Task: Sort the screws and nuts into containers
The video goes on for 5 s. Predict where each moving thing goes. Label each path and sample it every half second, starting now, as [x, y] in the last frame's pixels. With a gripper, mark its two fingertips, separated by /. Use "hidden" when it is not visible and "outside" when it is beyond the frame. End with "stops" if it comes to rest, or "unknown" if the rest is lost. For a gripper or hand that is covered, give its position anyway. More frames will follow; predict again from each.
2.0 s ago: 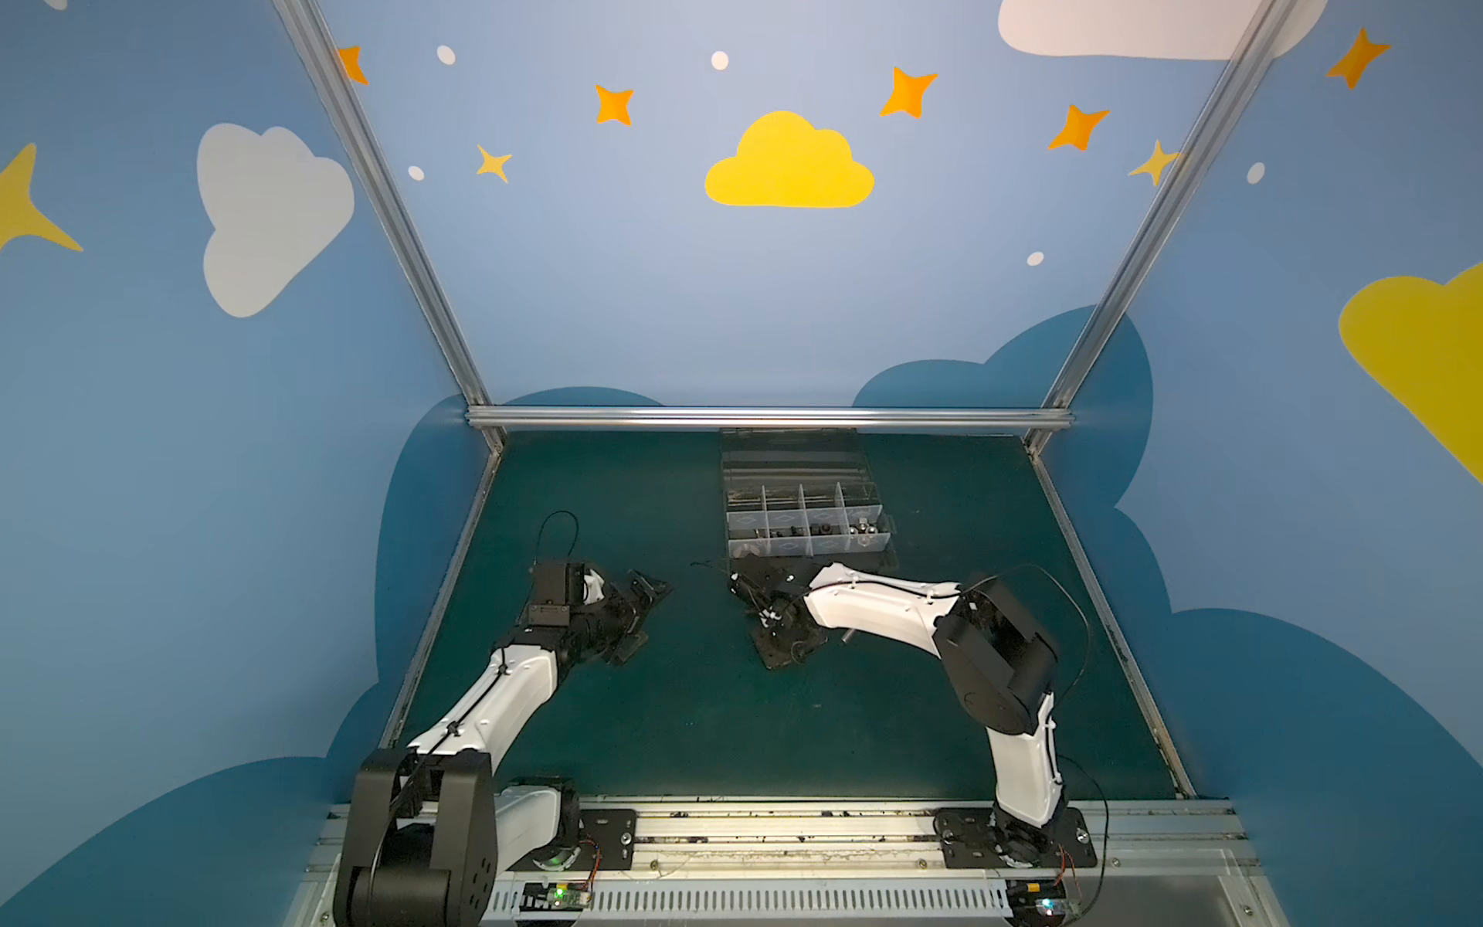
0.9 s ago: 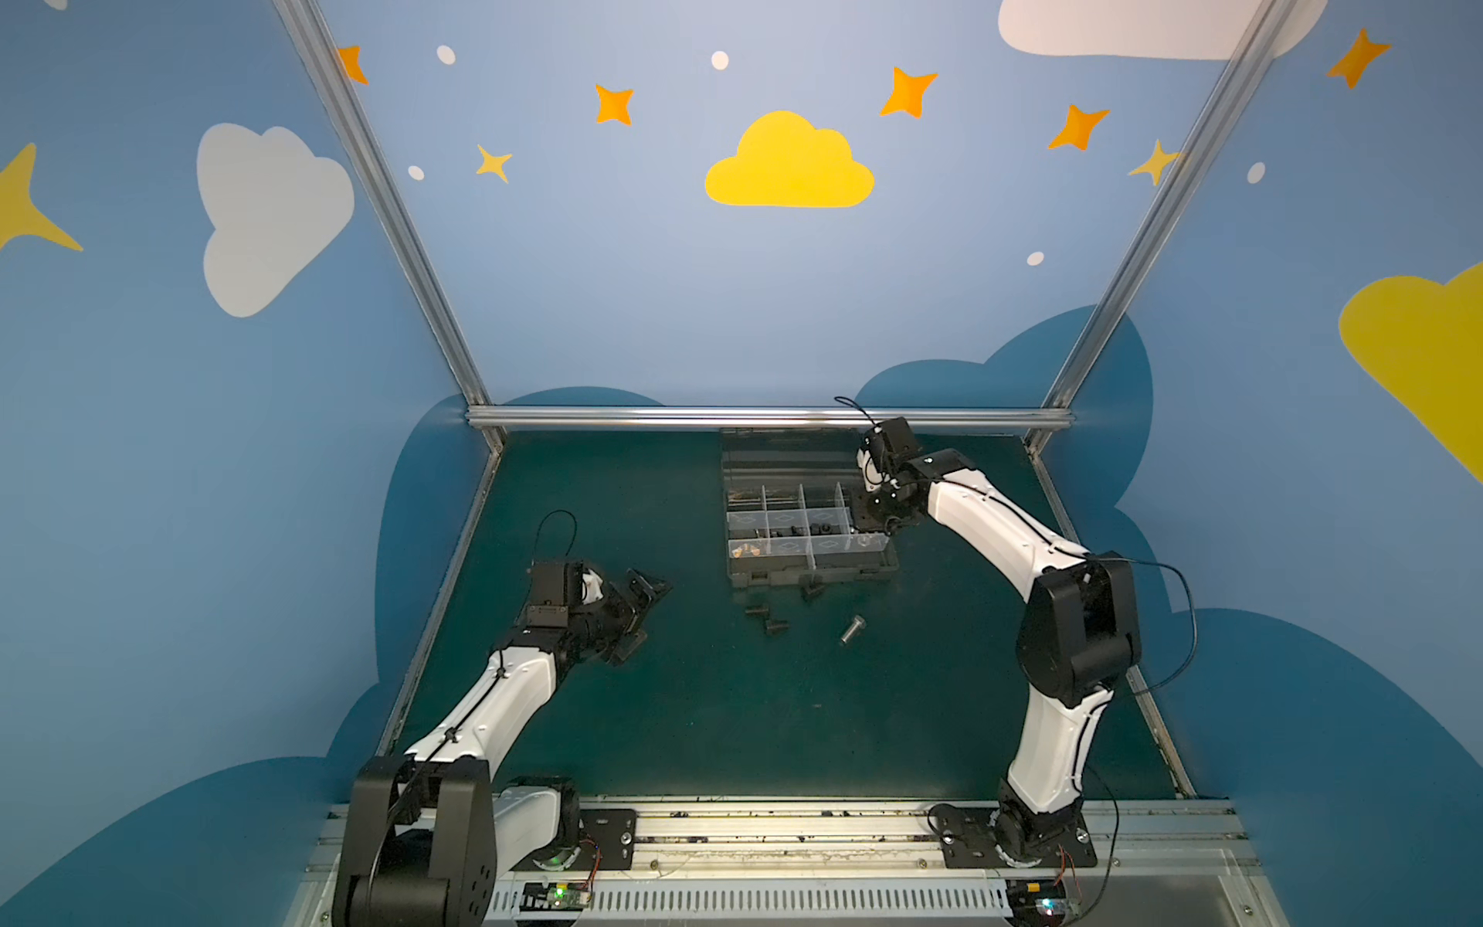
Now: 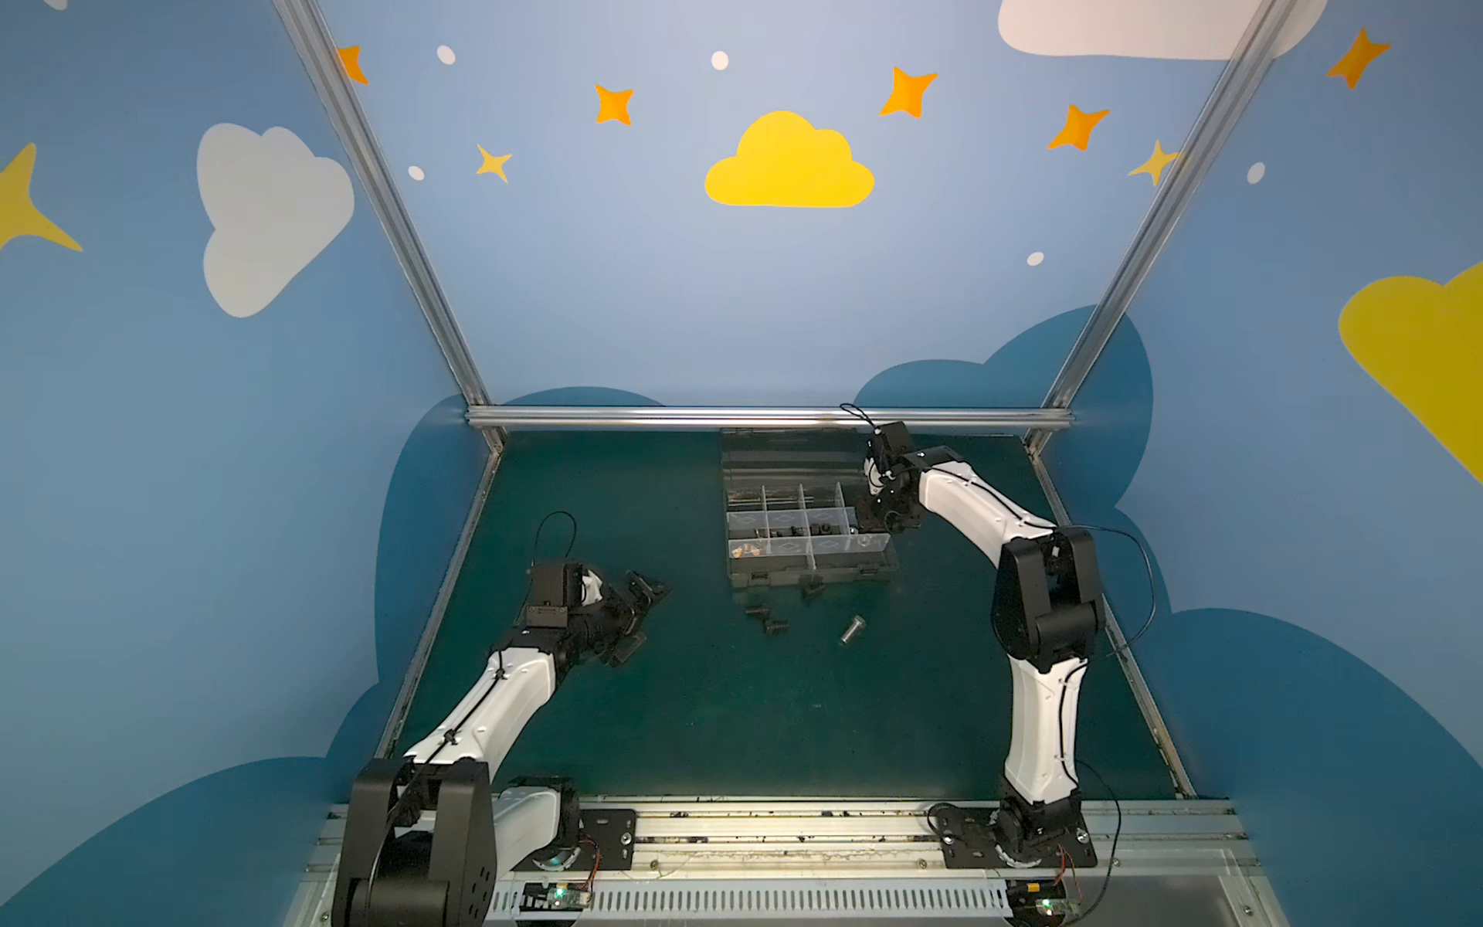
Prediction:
black screw: [774, 628] [774, 628] [774, 628] [774, 628] [774, 628] [774, 628] [774, 628] [774, 628] [776, 620] [783, 581] [787, 551]
right gripper: [860, 526]/[867, 531] [856, 521]/[870, 528] [844, 523]/[857, 535] [815, 567]/[833, 586] [779, 598]/[802, 616] [765, 618]/[788, 633] [762, 627]/[785, 640] [761, 630]/[782, 641] [769, 620]/[780, 627] [778, 579]/[788, 586] [783, 549]/[792, 556]

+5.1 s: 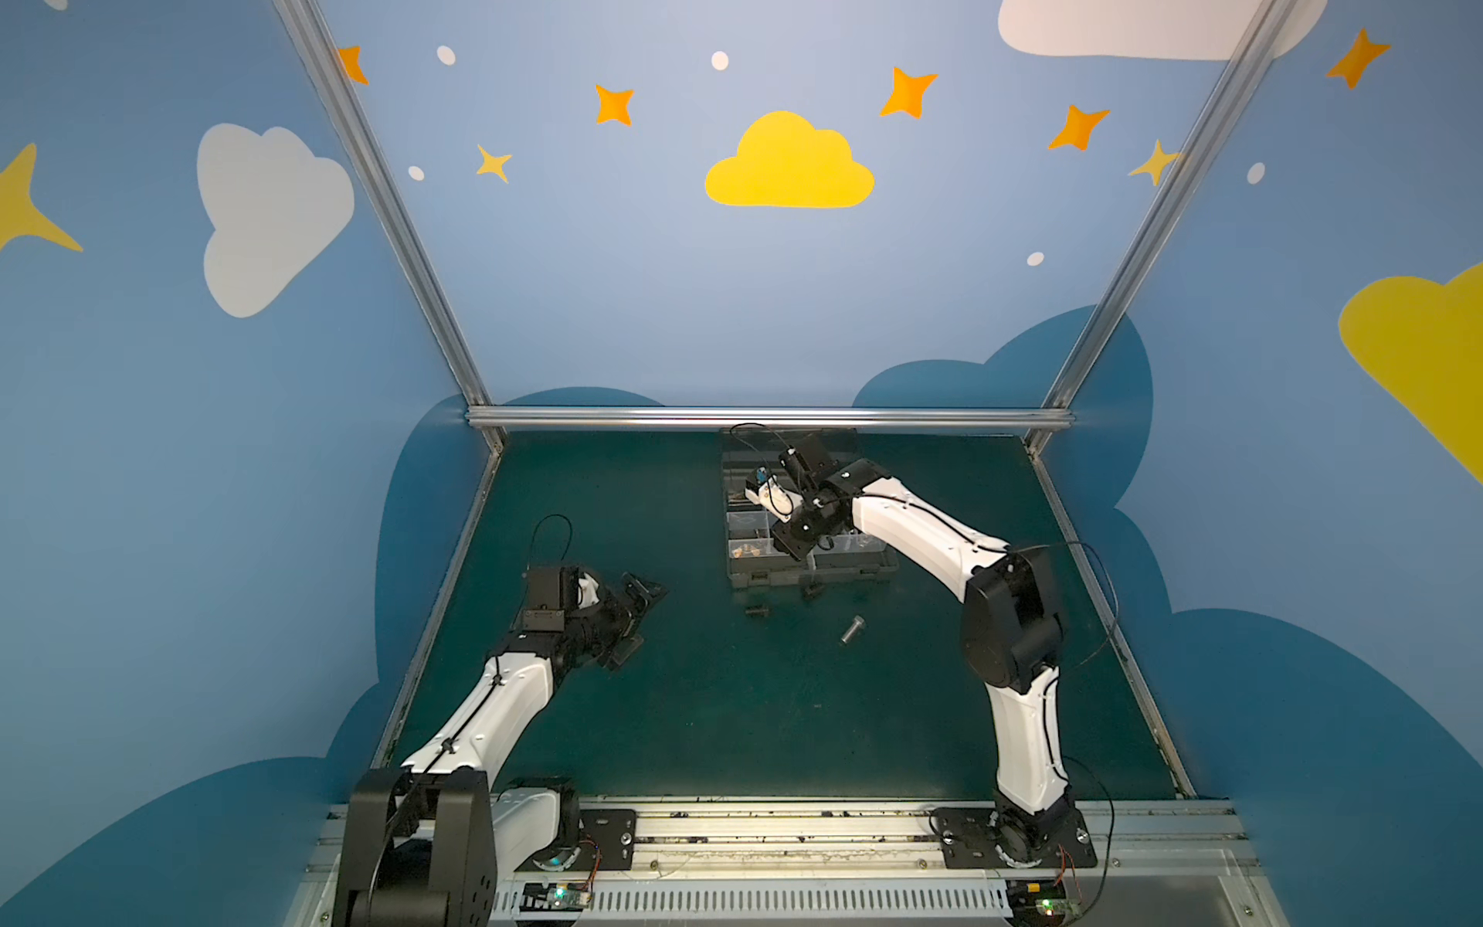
black screw: [758, 612] [758, 612] [758, 612] [758, 612] [758, 612] [758, 612] [758, 612] [758, 612] [758, 612] [773, 584] [790, 550]
right gripper: [783, 542]/[793, 549] [779, 549]/[791, 558] [774, 551]/[791, 563] [781, 553]/[797, 565] [769, 598]/[789, 612] [759, 607]/[780, 619] [752, 612]/[773, 623] [752, 612]/[769, 622] [753, 610]/[766, 618] [768, 582]/[779, 589] [786, 548]/[795, 555]

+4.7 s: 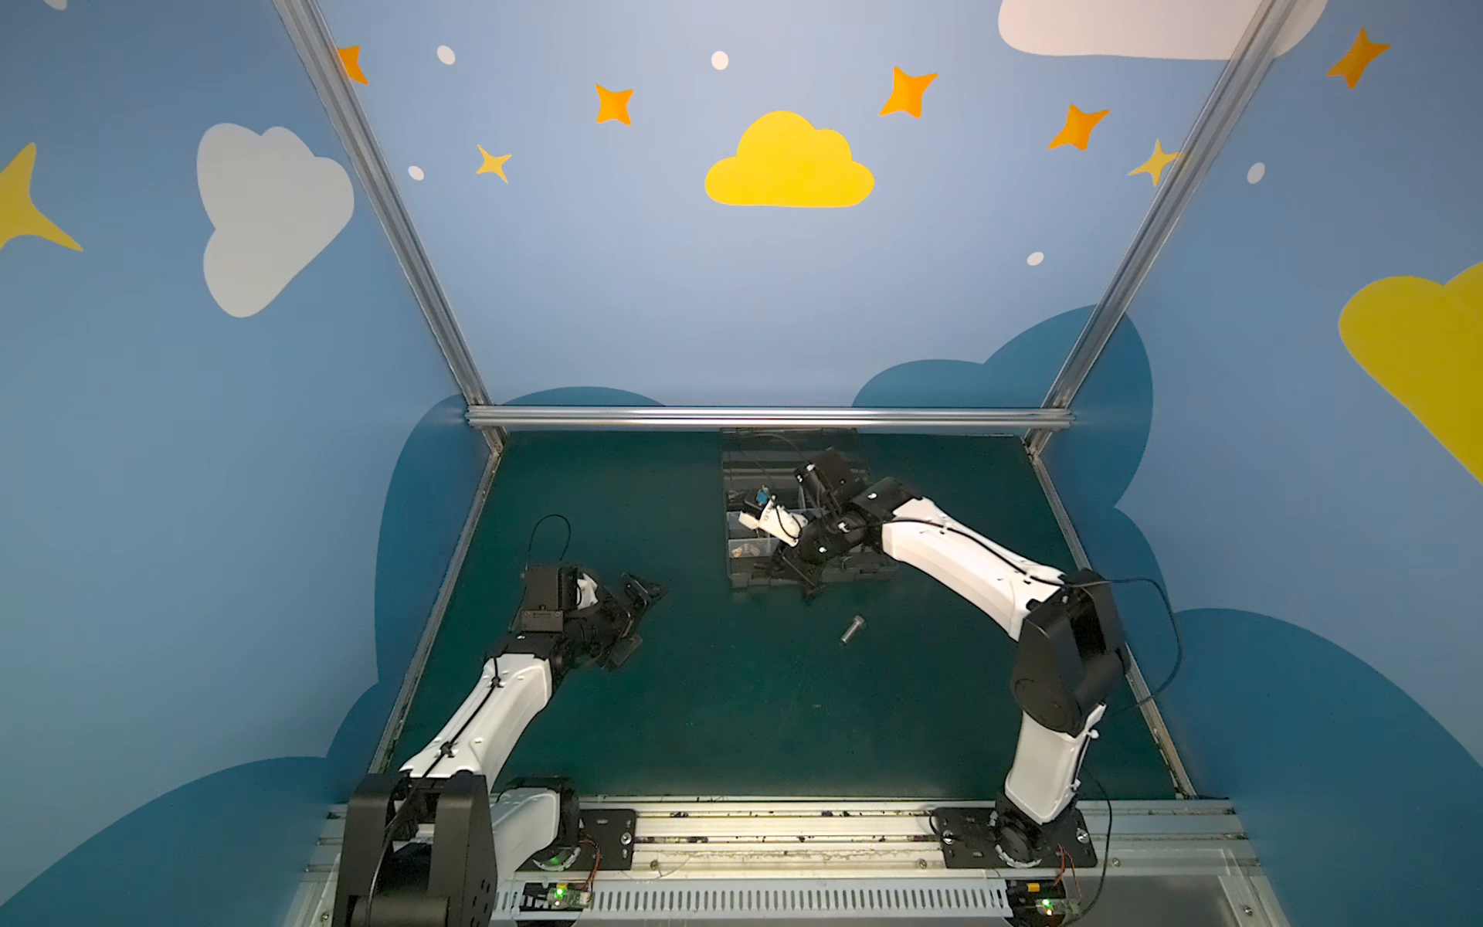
black screw: [783, 565] [795, 540] [793, 549] hidden [788, 533] stops
right gripper: [779, 563]/[788, 570] [790, 538]/[799, 545] [788, 547]/[797, 554] [788, 545]/[804, 559] [804, 570]/[813, 589] [806, 583]/[817, 604] [802, 591]/[814, 612] [798, 593]/[810, 613] [798, 593]/[809, 610] [802, 590]/[811, 602] [803, 574]/[811, 585]

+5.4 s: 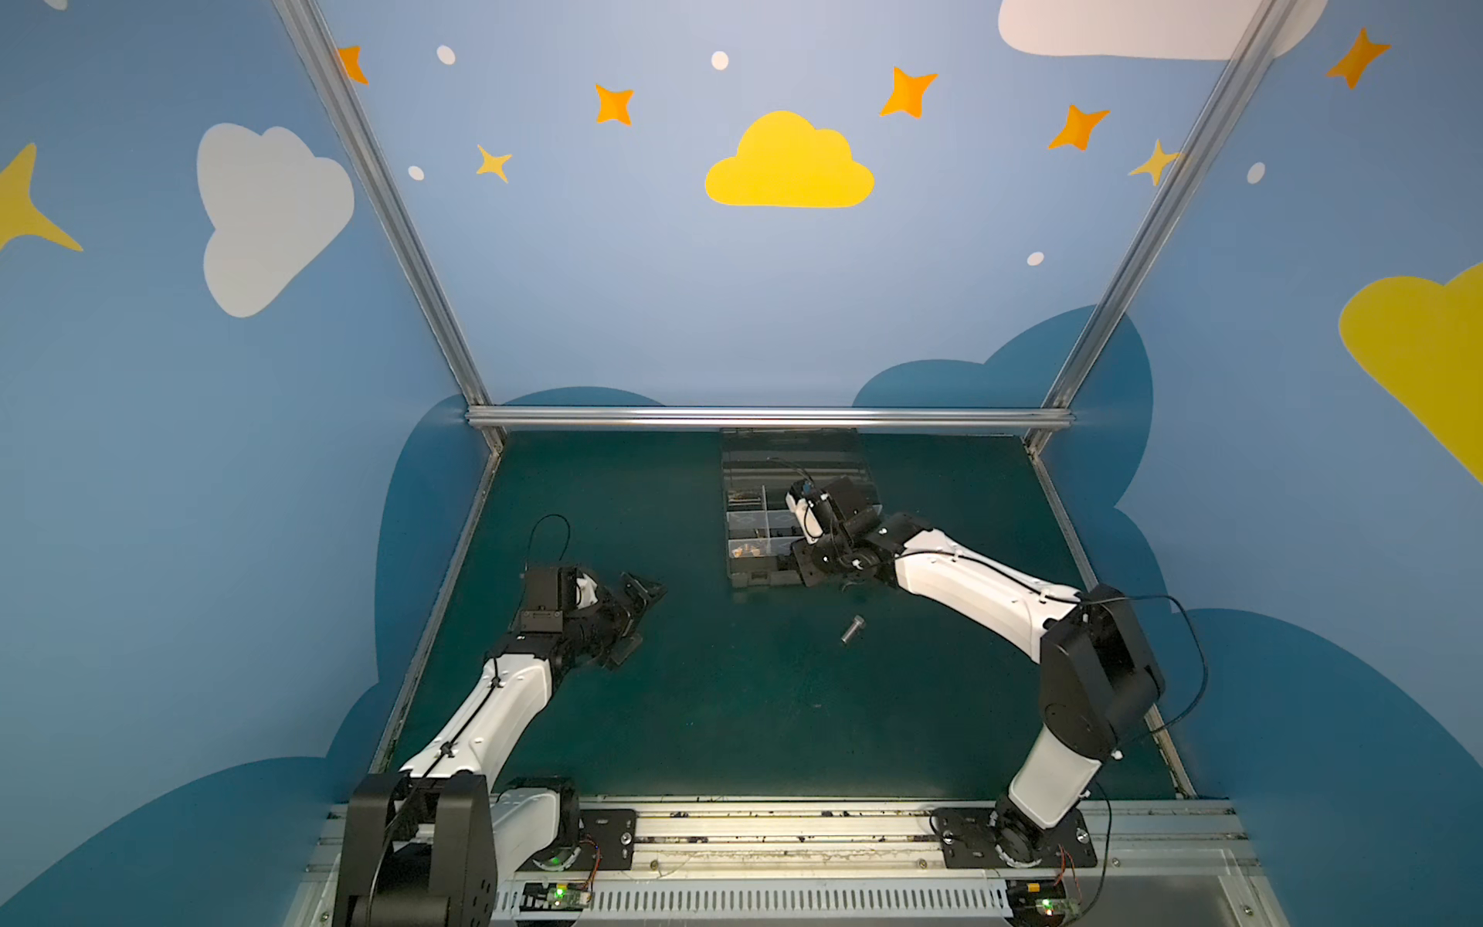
black screw: [809, 565] [793, 552] [786, 547] hidden [788, 535] stops
right gripper: [804, 561]/[811, 572] [788, 547]/[795, 559] [778, 544]/[786, 559] [779, 541]/[789, 559] [810, 576]/[823, 592] [837, 613]/[859, 622] [837, 619]/[865, 632] [840, 623]/[862, 634] [844, 628]/[860, 635] [845, 611]/[858, 616] [844, 579]/[855, 585]

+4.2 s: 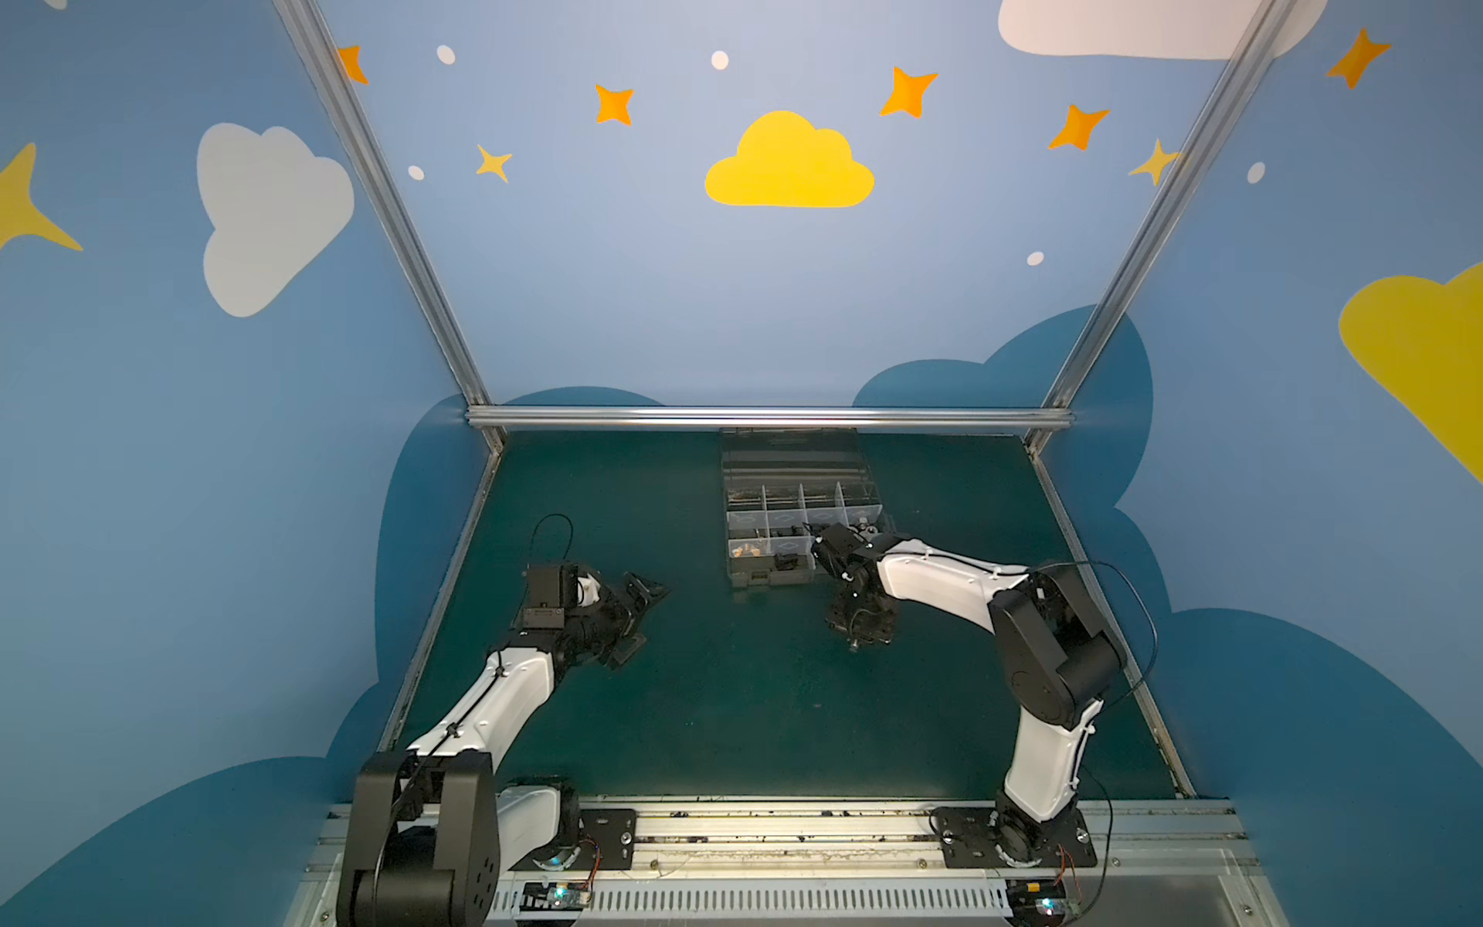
left gripper: [667, 591]/[646, 637] [666, 591]/[646, 637] [666, 591]/[645, 637] [663, 591]/[643, 637] [661, 591]/[642, 637] [658, 591]/[642, 637] [658, 584]/[640, 631] [658, 574]/[639, 622] [653, 561]/[630, 607] [616, 538]/[623, 568] [598, 552]/[609, 582]
right gripper: [846, 630]/[860, 635] [845, 598]/[857, 604] [844, 566]/[854, 573] [845, 547]/[854, 554] [851, 551]/[861, 558] [851, 555]/[862, 564] [852, 550]/[866, 563] [854, 543]/[872, 559] [867, 531]/[890, 552] [915, 563]/[936, 591] [925, 559]/[938, 591]

